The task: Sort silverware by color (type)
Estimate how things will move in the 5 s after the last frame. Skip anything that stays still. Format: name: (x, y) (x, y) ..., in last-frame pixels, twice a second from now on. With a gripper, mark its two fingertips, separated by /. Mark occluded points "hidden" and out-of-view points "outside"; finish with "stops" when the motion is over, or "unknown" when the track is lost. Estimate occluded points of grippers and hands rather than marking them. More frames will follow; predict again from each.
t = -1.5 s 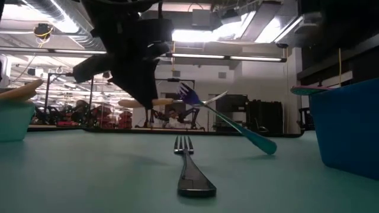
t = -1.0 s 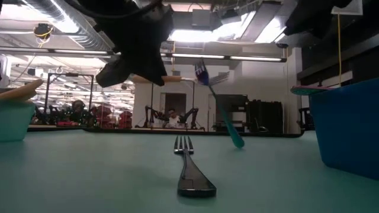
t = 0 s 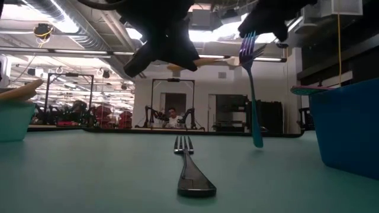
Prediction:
wooden-handled fork: (213, 61) (212, 63) (211, 65) (209, 66) (213, 66) (216, 63) (219, 57) (223, 52) (226, 53) (224, 51) (221, 49)
iridescent teal-purple fork: (253, 90) (254, 99) (255, 109) (250, 135) (248, 144) stops
robot's left gripper: (199, 63)/(196, 67) (198, 66)/(196, 70) (198, 66)/(196, 70) (195, 65)/(193, 69) (197, 67)/(195, 71) (200, 64)/(197, 69) (206, 57)/(203, 61) (211, 49)/(209, 54) (211, 49)/(208, 55) (209, 45)/(206, 51) (205, 44)/(203, 50)
robot's right gripper: (242, 32)/(243, 36) (224, 50)/(224, 53) (231, 48)/(230, 53) (250, 57)/(247, 61) (227, 52)/(226, 55) (220, 52)/(221, 58) (221, 50)/(222, 59) (221, 58)/(222, 67) (221, 65)/(221, 65) (220, 66)/(220, 66) (218, 63)/(218, 63)

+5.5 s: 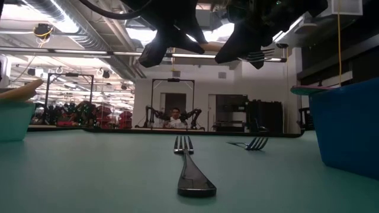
wooden-handled fork: (221, 49) (222, 49) (221, 50) (219, 49) (214, 44) (211, 34) (208, 28) (207, 23) stops
robot's left gripper: (206, 44)/(203, 50) (208, 43)/(205, 50) (205, 35)/(202, 47) (176, 28)/(178, 39) (133, 49)/(135, 54) (136, 83)/(140, 84) (169, 49)/(173, 42) (178, 31)/(182, 23) (181, 21)/(184, 11) stops
robot's right gripper: (217, 62)/(217, 62) (217, 62)/(217, 62) (216, 63)/(216, 63) (215, 63)/(215, 63) (211, 57)/(211, 57) (204, 46)/(204, 46) (201, 39)/(201, 39) (197, 31)/(197, 31) stops

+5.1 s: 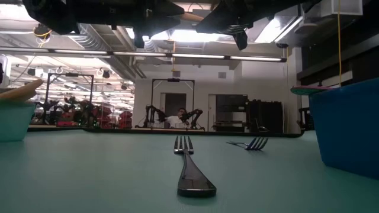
wooden-handled fork: (205, 21) (205, 21) (204, 22) (210, 20) (214, 16) (213, 18) (211, 18) (202, 31) (92, 8) (43, 18) (9, 38)
robot's left gripper: (180, 21)/(184, 12) (181, 21)/(184, 12) (181, 19)/(183, 13) (185, 9)/(186, 3) outside outside outside (182, 4)/(181, 1) (115, 3)/outside (30, 30)/(30, 24) (18, 41)/(18, 36)
robot's right gripper: (197, 30)/(197, 30) (197, 30)/(197, 30) (198, 32)/(198, 32) (199, 32)/(199, 32) (201, 26)/(201, 26) (201, 27)/(201, 27) (200, 27)/(200, 30) (209, 15)/(208, 25) (224, 20)/(222, 29) stops

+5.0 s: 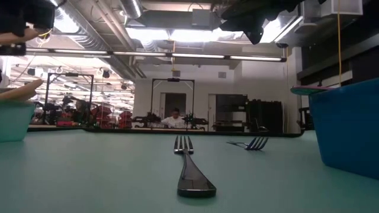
wooden-handled fork: (9, 38) (5, 53) (4, 59) (5, 61) (5, 62) (5, 63) (5, 63) (9, 89) (9, 95) stops
robot's left gripper: (18, 41)/(18, 36) (14, 53)/(13, 50) (10, 61)/(9, 58) (13, 63)/(13, 58) (16, 63)/(16, 59) (17, 64)/(17, 59) (18, 64)/(19, 59) (19, 65)/(21, 56) (21, 65)/(23, 56) (49, 60)/(51, 51) (88, 39)/(89, 29)
robot's right gripper: (223, 20)/(222, 29) (223, 20)/(222, 29) (223, 20)/(222, 29) (223, 20)/(222, 29) (223, 20)/(222, 29) (223, 20)/(222, 30) (223, 21)/(222, 30) (223, 21)/(222, 30) (222, 35)/(224, 42) (230, 70)/(234, 75) (233, 121)/(239, 124)

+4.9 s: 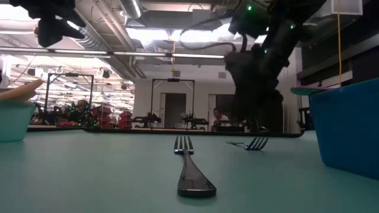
iridescent teal-purple fork: (248, 144) (248, 144) (248, 144) (246, 144) (248, 144) (252, 144) (251, 144) (246, 120) (283, 100) (319, 81) (355, 62)
robot's left gripper: (85, 38)/(86, 28) (113, 44)/(113, 36) (133, 60)/(134, 54) (136, 65)/(137, 59) stops
robot's right gripper: (232, 113)/(237, 117) (235, 130)/(241, 132) (236, 129)/(242, 132) (235, 142)/(242, 143) (236, 151)/(243, 151) (240, 152)/(243, 153) (241, 152)/(241, 152) (237, 125)/(237, 125) (250, 61)/(250, 61) (347, 7)/(347, 7) outside

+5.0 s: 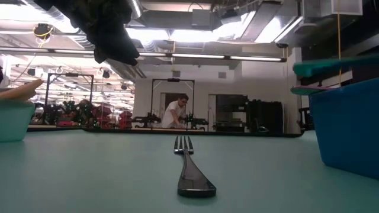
iridescent teal-purple fork: (355, 62) (357, 77) (358, 89) stops
robot's left gripper: (137, 64)/(138, 57) (137, 64)/(138, 57) (137, 64)/(138, 57) (137, 64)/(138, 57) (137, 64)/(138, 57) (143, 49)/(144, 39) (143, 45)/(144, 36) (143, 45)/(144, 36) (145, 47)/(146, 39) (144, 49)/(146, 41) (143, 50)/(144, 43)
robot's right gripper: outside outside outside outside outside (336, 38)/(336, 51) (259, 55)/(257, 62) (215, 20)/(209, 24) outside (188, 48)/(179, 49) (196, 118)/(183, 115)

